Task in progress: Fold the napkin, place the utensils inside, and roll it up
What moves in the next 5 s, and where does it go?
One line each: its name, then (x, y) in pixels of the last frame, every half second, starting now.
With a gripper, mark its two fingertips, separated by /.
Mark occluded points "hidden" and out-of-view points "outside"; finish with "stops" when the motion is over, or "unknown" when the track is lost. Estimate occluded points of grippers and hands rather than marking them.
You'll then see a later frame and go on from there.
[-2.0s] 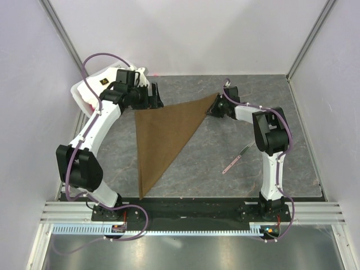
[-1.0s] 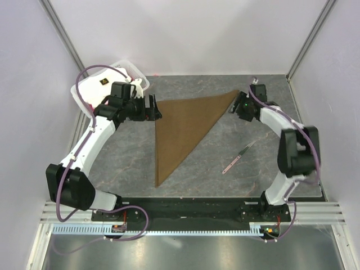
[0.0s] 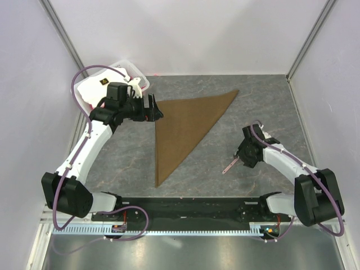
pink-handled knife: (239, 157) (240, 157) (227, 148) (210, 134) (202, 129) (201, 127) stops
robot's right gripper: (235, 158)/(243, 164) (237, 160)/(240, 162) (232, 157)/(232, 157) (210, 135)/(210, 135) (200, 130)/(200, 130) (200, 128)/(200, 128) (199, 129)/(200, 129) (194, 121)/(201, 127) (222, 101)/(228, 106) (235, 99)/(238, 102) (237, 93)/(240, 96)

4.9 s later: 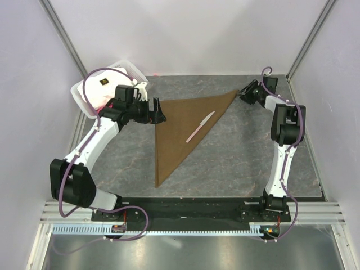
robot's left gripper: (151, 118)/(166, 119) (150, 118)/(165, 119) (150, 118)/(165, 119) (150, 118)/(165, 119) (150, 118)/(165, 119) (150, 119)/(165, 119) (149, 118)/(164, 119) (149, 118)/(164, 119) (149, 117)/(164, 118) (146, 152)/(160, 148) (150, 178)/(161, 172)
robot's right gripper: (238, 94)/(241, 97) (237, 91)/(239, 94) (237, 91)/(238, 92) (237, 91)/(237, 91) (227, 83)/(227, 83) (208, 98)/(208, 98) (197, 110)/(197, 110) (195, 121)/(195, 121) (193, 127)/(197, 127) (195, 123)/(202, 123) (204, 126)/(211, 127)

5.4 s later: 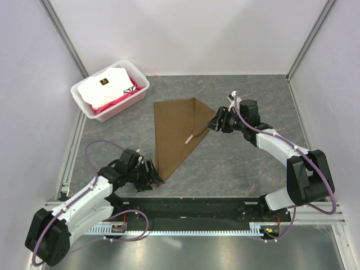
robot's left gripper: (152, 188)/(163, 182) (153, 189)/(163, 184) (157, 187)/(161, 184) (159, 186)/(160, 186) (159, 185)/(159, 185) (159, 174)/(159, 174) (150, 182)/(159, 175) (142, 180)/(156, 171) (118, 144)/(131, 133) (114, 140)/(128, 130) (114, 141)/(129, 132)
robot's right gripper: (205, 126)/(212, 127) (204, 125)/(211, 126) (206, 126)/(212, 127) (206, 126)/(213, 127) (207, 128)/(213, 129) (207, 130)/(213, 131) (182, 154)/(188, 154) (157, 172)/(163, 170) (151, 182)/(159, 175) (153, 188)/(160, 180) (155, 189)/(161, 182)

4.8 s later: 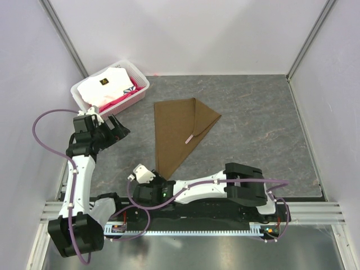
brown cloth napkin: (180, 128) (180, 128) (180, 128) (180, 128) (181, 127) (181, 126) (182, 125) (183, 124) (183, 123) stops
robot's right gripper: (154, 187)/(160, 180) (155, 188)/(160, 183) (156, 186)/(158, 184) (157, 182)/(157, 182) (164, 169)/(164, 169) (170, 148)/(170, 148) (181, 135)/(181, 135) (192, 127)/(192, 127) (202, 121)/(202, 121) (206, 121)/(206, 121) (208, 120)/(208, 120)

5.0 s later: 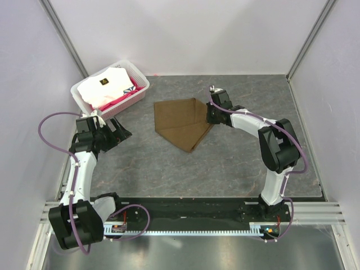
robot's right gripper: (208, 120)/(208, 120) (210, 119)/(210, 119) (212, 118)/(212, 118) (212, 114)/(212, 114) (213, 115)/(213, 115) (215, 114)/(215, 114) (216, 113)/(216, 113) (217, 113)/(217, 113) (212, 113)/(223, 112) (220, 111)/(229, 111) (218, 110)/(225, 110)

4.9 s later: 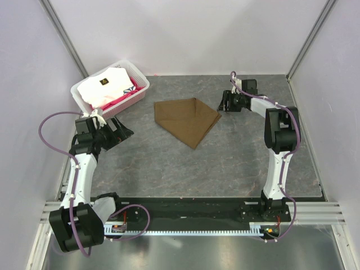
brown cloth napkin: (187, 120) (187, 120) (187, 120) (195, 123) (201, 127) (204, 129) (204, 129) (204, 129) (203, 129) (202, 130) (199, 130)
robot's left gripper: (119, 141)/(132, 132) (120, 141)/(133, 132) (120, 140)/(133, 132) (122, 140)/(134, 133) (153, 148)/(165, 142) (168, 152)/(175, 149) (178, 150)/(183, 147) (180, 150)/(183, 148) (181, 150)/(181, 150) (178, 149)/(178, 149) (174, 148)/(174, 148)
robot's right gripper: (218, 110)/(225, 110) (215, 112)/(219, 112) (219, 115)/(219, 115) (226, 132)/(226, 132) (231, 149)/(231, 149) (230, 143)/(238, 146) (230, 141)/(239, 144) (229, 140)/(238, 144) (218, 137)/(228, 137) (208, 140)/(217, 138) (198, 145)/(208, 141)

